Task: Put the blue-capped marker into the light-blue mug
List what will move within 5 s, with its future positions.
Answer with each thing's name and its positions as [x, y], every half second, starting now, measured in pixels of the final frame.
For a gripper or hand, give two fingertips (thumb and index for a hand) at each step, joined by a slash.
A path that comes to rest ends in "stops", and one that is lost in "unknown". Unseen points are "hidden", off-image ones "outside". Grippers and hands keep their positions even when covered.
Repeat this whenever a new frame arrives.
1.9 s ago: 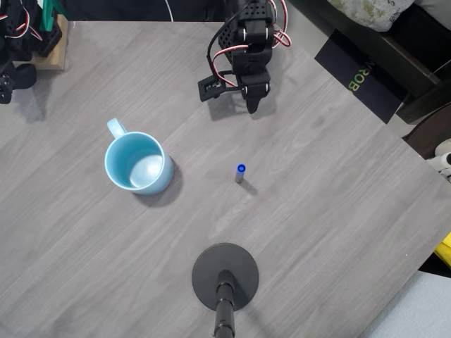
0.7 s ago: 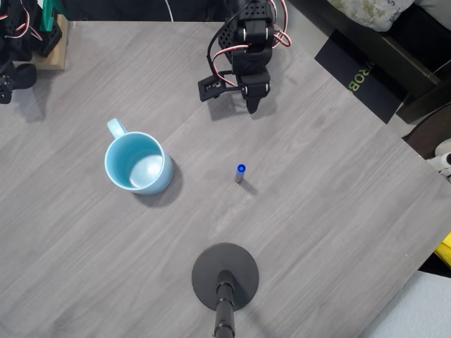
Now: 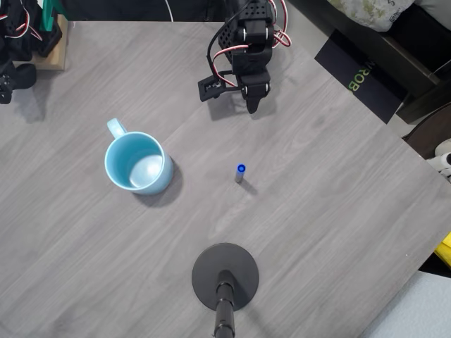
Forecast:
blue-capped marker: [240, 173] [240, 173] [240, 173] [240, 173] [240, 173] [242, 174] [261, 193] [277, 208] stops
human operator's hand: outside outside [19, 68]/[28, 86] outside outside outside outside outside [12, 163]/[2, 173] [13, 177]/[20, 168] [9, 187]/[26, 173]
gripper: [250, 113]/[250, 113] [250, 113]/[250, 113] [256, 112]/[256, 112] [223, 136]/[224, 136] [233, 132]/[243, 132] [230, 167]/[247, 168] [241, 171]/[258, 172] [240, 175]/[256, 176] [269, 188]/[282, 193] [272, 193]/[276, 202] [255, 197]/[254, 210]

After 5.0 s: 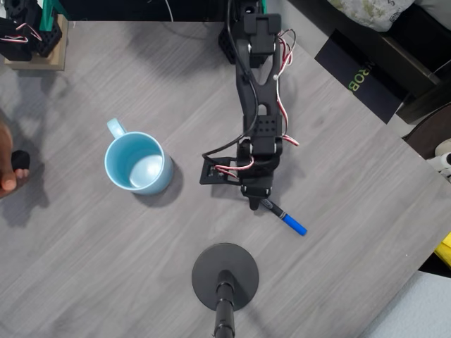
blue-capped marker: [276, 210] [276, 210] [277, 209] [280, 203] [278, 201] [257, 197] [211, 185] [174, 186] [164, 184] [180, 216] [191, 218]
human operator's hand: [9, 187]/[26, 173] [17, 187]/[33, 171] [24, 187]/[40, 169] [18, 187]/[35, 170] [11, 187]/[28, 171] outside outside outside outside outside outside
gripper: [255, 197]/[254, 210] [265, 191]/[263, 204] [264, 192]/[261, 205] [262, 197]/[261, 202] [262, 197]/[261, 202] [239, 187]/[235, 191] [178, 162]/[173, 164] [161, 169]/[155, 170] [154, 168]/[148, 168] [153, 166]/[130, 164] [192, 179]/[191, 182]

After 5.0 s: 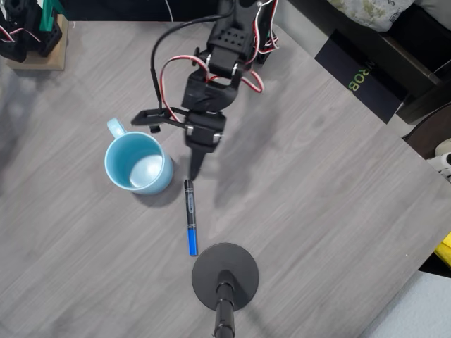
blue-capped marker: [191, 218] [191, 218] [192, 218] [192, 218] [191, 217] [188, 218] [172, 220] [126, 196] [116, 168] [106, 141] [83, 112]
gripper: [192, 179]/[191, 182] [195, 203]/[198, 207] [187, 214]/[191, 219] [190, 216]/[197, 221] [183, 212]/[191, 217] [189, 210]/[193, 212] [182, 221]/[186, 225] [125, 179]/[131, 183] [61, 129]/[65, 135] [97, 139]/[102, 145] [113, 98]/[119, 104]

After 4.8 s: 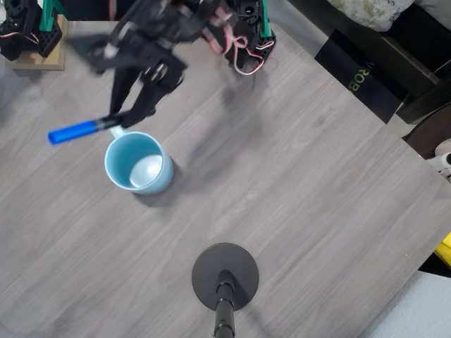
blue-capped marker: [101, 125] [56, 93] [66, 91] [119, 95] [174, 57] [134, 83] [117, 119] [100, 143] [107, 157] [128, 164] [140, 169]
gripper: [112, 118]/[117, 123] [77, 75]/[83, 82] [47, 94]/[53, 100] [117, 101]/[123, 106] [204, 30]/[212, 32] [141, 84]/[148, 88] [125, 122]/[131, 127] [104, 145]/[109, 150] [102, 152]/[107, 157] [108, 154]/[123, 166] [144, 159]/[144, 159]

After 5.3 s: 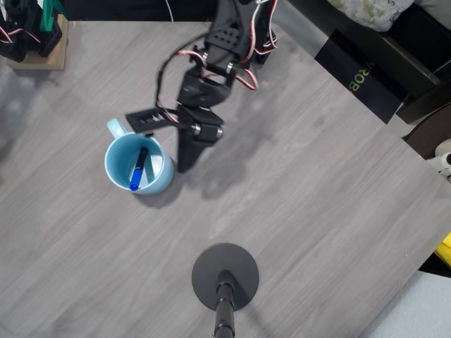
human operator's hand: outside outside [14, 92]/[6, 113] [22, 88]/[13, 109] [27, 76]/[23, 100] outside outside outside outside outside outside
gripper: [179, 174]/[179, 174] [231, 167]/[231, 167] [250, 140]/[250, 140] [249, 132]/[249, 132] [248, 124]/[248, 124] [252, 113]/[252, 113] stops

